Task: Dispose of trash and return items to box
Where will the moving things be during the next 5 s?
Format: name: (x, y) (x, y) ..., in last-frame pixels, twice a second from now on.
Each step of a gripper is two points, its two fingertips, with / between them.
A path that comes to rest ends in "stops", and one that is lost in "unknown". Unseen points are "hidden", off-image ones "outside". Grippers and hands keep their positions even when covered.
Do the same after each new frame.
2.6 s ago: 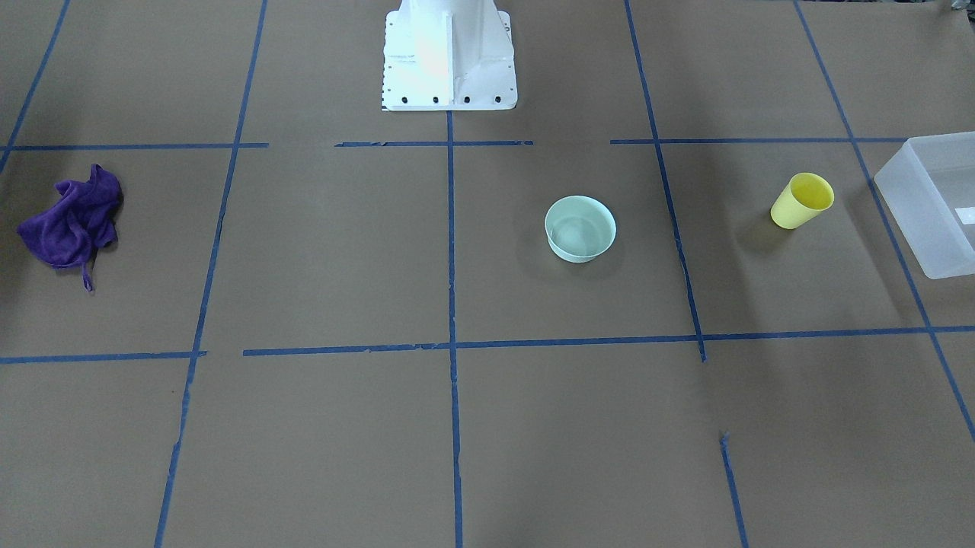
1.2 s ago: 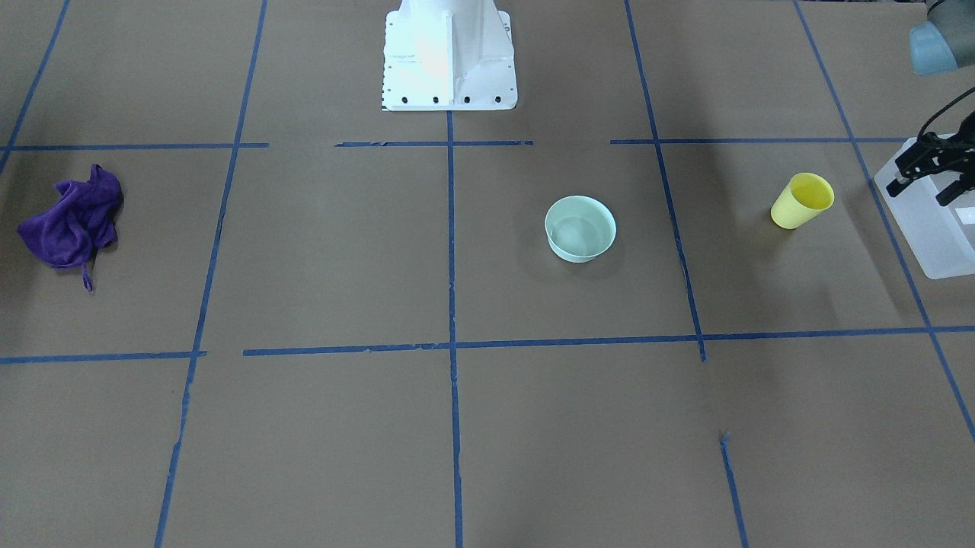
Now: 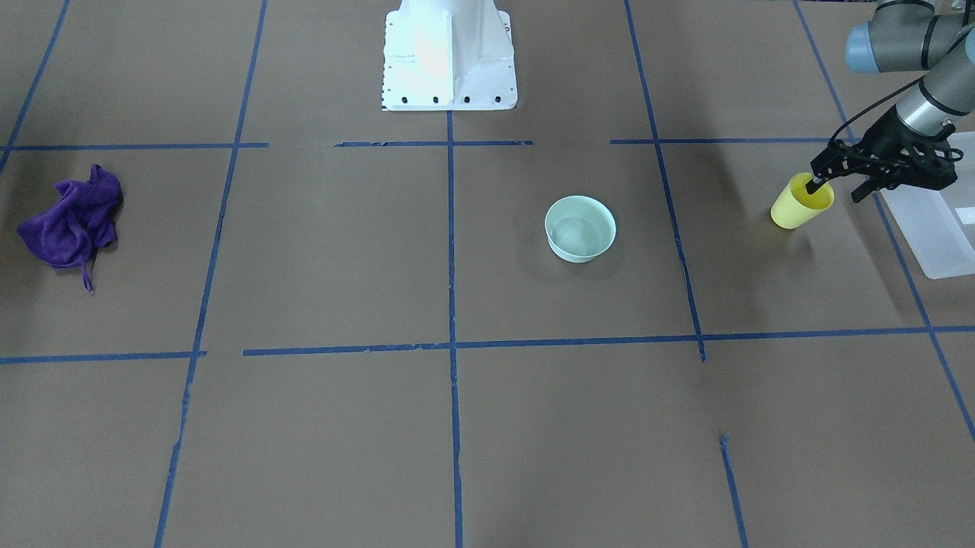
yellow cup: (801, 201) (801, 201) (801, 201) (803, 195) (804, 188) (819, 183) (923, 198) hidden hidden hidden hidden
robot's left gripper: (851, 199)/(809, 191) (843, 201)/(801, 194) (831, 205)/(803, 200) (811, 198)/(809, 198) (809, 181)/(807, 181) (831, 189)/(829, 189) (951, 203)/(948, 203) outside outside outside outside
robot's right gripper: outside outside outside outside outside outside (55, 217)/(1, 217) (101, 209)/(47, 211) (94, 201)/(52, 201) (71, 200)/(66, 200) (28, 187)/(23, 187)

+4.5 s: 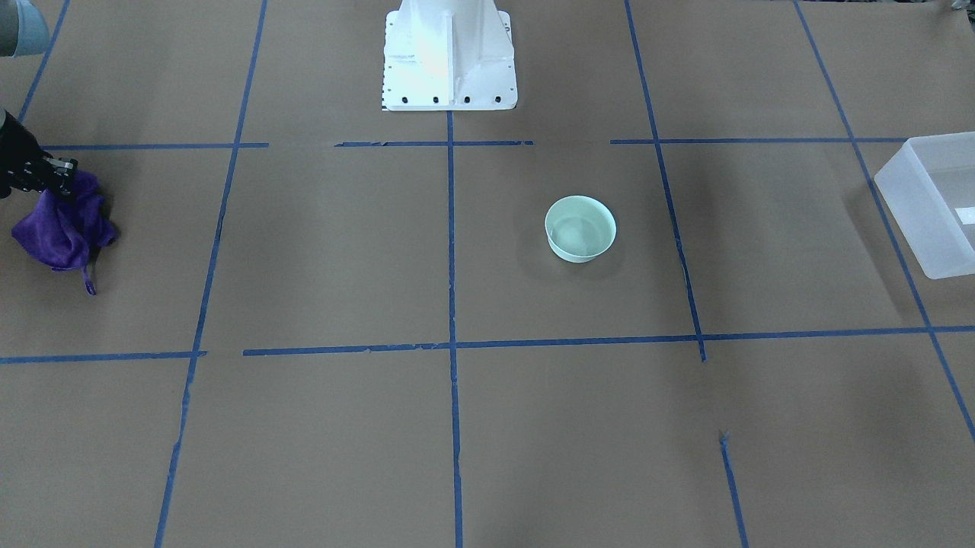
robot's left gripper: outside outside outside outside outside/(964, 209) outside outside (916, 201)/(861, 194) (829, 191)/(781, 184) (751, 190)/(706, 188) (670, 191)/(627, 192)
robot's right gripper: (73, 201)/(67, 201) (33, 187)/(28, 188) outside outside outside outside outside outside outside outside outside

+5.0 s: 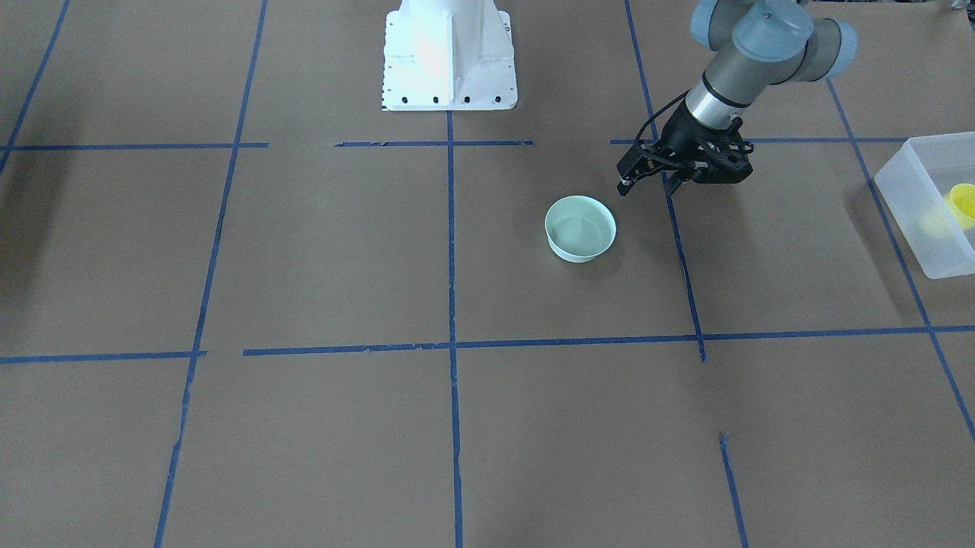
pale green bowl: (580, 228) (580, 227) (579, 226) (582, 222) (595, 212) (711, 215) (879, 225) hidden hidden hidden hidden
robot's left gripper: (668, 192)/(625, 192) (636, 213)/(596, 216) (623, 220)/(595, 222) (604, 222)/(603, 222) (617, 204)/(616, 204) (735, 220)/(734, 220) (916, 223)/(915, 223) outside outside outside outside

